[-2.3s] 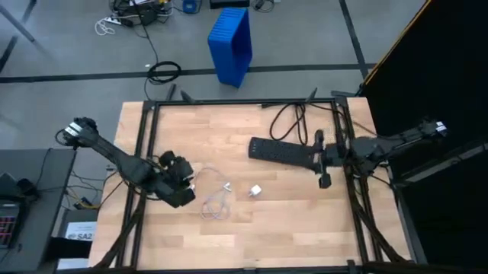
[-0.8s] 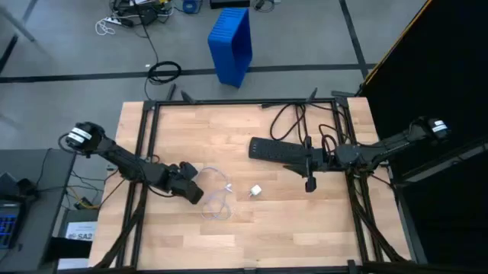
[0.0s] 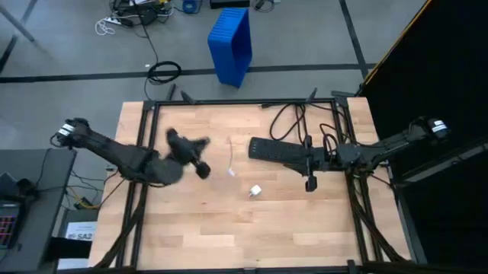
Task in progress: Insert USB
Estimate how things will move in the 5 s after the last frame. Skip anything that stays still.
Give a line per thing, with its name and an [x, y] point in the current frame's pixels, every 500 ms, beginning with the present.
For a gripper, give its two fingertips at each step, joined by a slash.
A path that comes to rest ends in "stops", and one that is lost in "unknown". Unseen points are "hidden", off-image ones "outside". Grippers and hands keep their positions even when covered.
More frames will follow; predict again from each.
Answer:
white USB cable: [227, 151] [238, 149] [250, 159] [260, 160] [267, 162] [269, 163] [269, 164] [268, 164] [266, 164] [262, 163] [258, 162]
left gripper: [209, 138]/[210, 140] [219, 151]/[221, 154] [238, 160]/[239, 162] [246, 155]/[247, 158] [254, 166]/[254, 169] [258, 173]/[259, 176] stops
right gripper: [284, 162]/[284, 165] [279, 169]/[279, 174] [270, 178]/[272, 185] [262, 177]/[266, 186] [258, 172]/[260, 181] stops

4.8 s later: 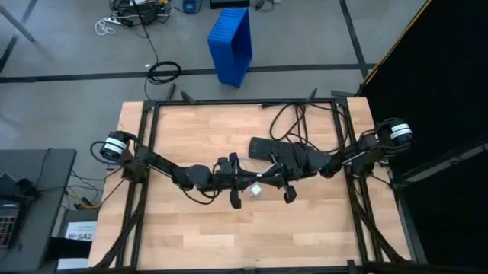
white USB cable: [259, 162] [255, 161] [250, 160] [245, 159] [244, 159] [244, 159] [245, 160] [247, 164] [249, 169] [249, 174] [249, 174]
left gripper: [262, 174]/[262, 177] [259, 170]/[260, 174] [257, 167]/[259, 169] [255, 163]/[258, 165] [252, 159]/[254, 161] [253, 160]/[255, 162] [254, 164]/[257, 168] [252, 181]/[258, 191] [262, 196]/[263, 209] [267, 196]/[265, 207] [267, 196]/[266, 199]
right gripper: [257, 176]/[258, 180] [256, 172]/[258, 183] [255, 167]/[256, 174] [255, 161]/[255, 164] [254, 160]/[254, 163] [254, 161]/[254, 164] [255, 165]/[255, 168] [257, 181]/[258, 184] [263, 195]/[264, 197] stops

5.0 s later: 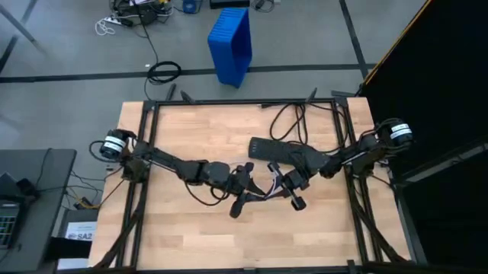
white USB cable: [249, 174] [245, 173] [241, 170] [239, 170] [235, 174] [233, 169] stops
left gripper: [267, 196]/[266, 199] [268, 187]/[267, 190] [262, 186]/[262, 190] [261, 187]/[261, 190] [252, 188]/[252, 193] [247, 182]/[248, 186] [248, 184]/[248, 188] [248, 186]/[248, 190] [247, 188]/[247, 192] [247, 188]/[247, 191] [248, 183]/[248, 186]
right gripper: [264, 196]/[265, 199] [265, 186]/[263, 193] [264, 183]/[265, 200] [258, 183]/[261, 190] [258, 182]/[261, 189] [257, 175]/[259, 183] [250, 178]/[253, 187] [247, 181]/[249, 191] [245, 183]/[247, 193] stops

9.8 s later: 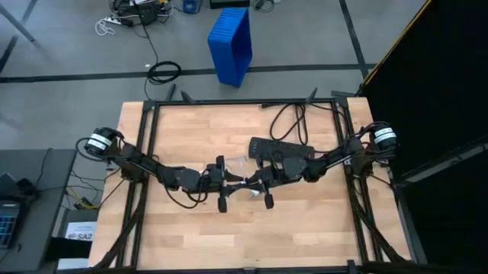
white USB cable: [232, 165] [231, 165] [231, 165] [231, 164] [231, 164] [229, 164] [224, 164] [217, 163] stops
left gripper: [246, 179]/[246, 186] [245, 180]/[245, 186] [245, 180]/[245, 185] [245, 180]/[245, 184] [245, 180]/[245, 184] [244, 180]/[244, 184] [238, 179]/[238, 183] [230, 178]/[230, 181] [231, 180]/[231, 183] [238, 182]/[238, 186] [240, 182]/[240, 186]
right gripper: [243, 180]/[243, 186] [243, 181]/[243, 186] [243, 182]/[243, 186] [243, 182]/[243, 186] [242, 181]/[242, 185] [242, 182]/[242, 186] [242, 180]/[243, 184] [249, 178]/[250, 181] [259, 177]/[261, 185] [260, 178]/[263, 192] [257, 181]/[260, 193]

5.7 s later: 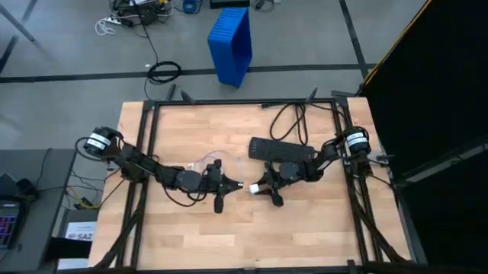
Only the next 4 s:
white USB cable: [216, 161] [214, 159] [212, 157] [210, 154] [205, 153] stops
left gripper: [242, 183]/[242, 186] [246, 183]/[245, 187] [249, 183]/[248, 187] [242, 181]/[242, 185] [227, 181]/[228, 186] [220, 177]/[221, 188] [229, 175]/[230, 187] [242, 179]/[242, 191] [248, 183]/[248, 195]

